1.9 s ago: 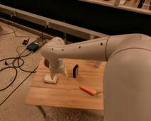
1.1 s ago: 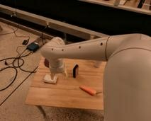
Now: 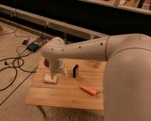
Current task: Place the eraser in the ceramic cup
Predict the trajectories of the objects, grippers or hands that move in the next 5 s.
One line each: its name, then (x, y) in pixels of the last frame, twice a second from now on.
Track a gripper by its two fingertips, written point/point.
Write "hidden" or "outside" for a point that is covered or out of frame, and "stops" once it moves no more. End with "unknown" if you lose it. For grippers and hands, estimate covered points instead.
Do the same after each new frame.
robot's right gripper: (53, 80)/(67, 78) (54, 79)/(69, 78) (61, 75)/(75, 75) (63, 74)/(76, 73) (64, 72)/(77, 72) (66, 72)/(79, 71) (69, 70)/(82, 71) (70, 69)/(82, 70) (71, 70)/(81, 70) (75, 70)/(77, 70) (76, 67)/(77, 67)

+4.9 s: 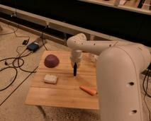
black eraser: (75, 69) (78, 64) (81, 59) (86, 55) (92, 52) (97, 51) (100, 53) (101, 55) stops
robot's right gripper: (76, 68)/(76, 68) (79, 62)/(80, 62) (81, 58)/(82, 58) (86, 53)/(87, 53) (93, 51)/(94, 51) (98, 50)/(99, 50) (100, 52)/(101, 53) (102, 54)/(103, 54) (102, 54)/(103, 54) (101, 54)/(105, 54) (95, 52)/(109, 54)

